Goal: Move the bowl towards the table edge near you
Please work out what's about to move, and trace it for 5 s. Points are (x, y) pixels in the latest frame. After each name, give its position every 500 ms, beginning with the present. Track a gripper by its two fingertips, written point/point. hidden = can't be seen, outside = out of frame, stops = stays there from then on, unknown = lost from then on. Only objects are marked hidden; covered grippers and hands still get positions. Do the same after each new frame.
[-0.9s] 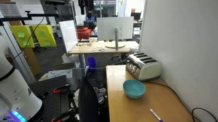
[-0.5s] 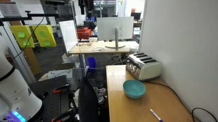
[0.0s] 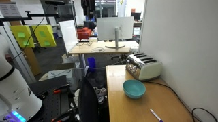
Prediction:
teal bowl: (134, 89) (134, 89) (134, 89) (134, 89) (134, 89) (134, 89) (134, 89) (132, 87) (130, 89) (128, 93) (127, 96)
gripper: (91, 18)/(86, 15) (102, 30)/(99, 26) (105, 55)/(107, 49) (106, 75)/(112, 67) (117, 84)/(123, 76) (122, 90)/(128, 83) (123, 91)/(128, 86) (125, 90)/(126, 89) (125, 91)/(126, 90) (123, 97)/(123, 97) (118, 101)/(118, 100)

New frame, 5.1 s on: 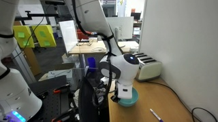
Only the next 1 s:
gripper: (117, 102)/(119, 100) (116, 100)/(123, 93) (116, 79)/(120, 69)

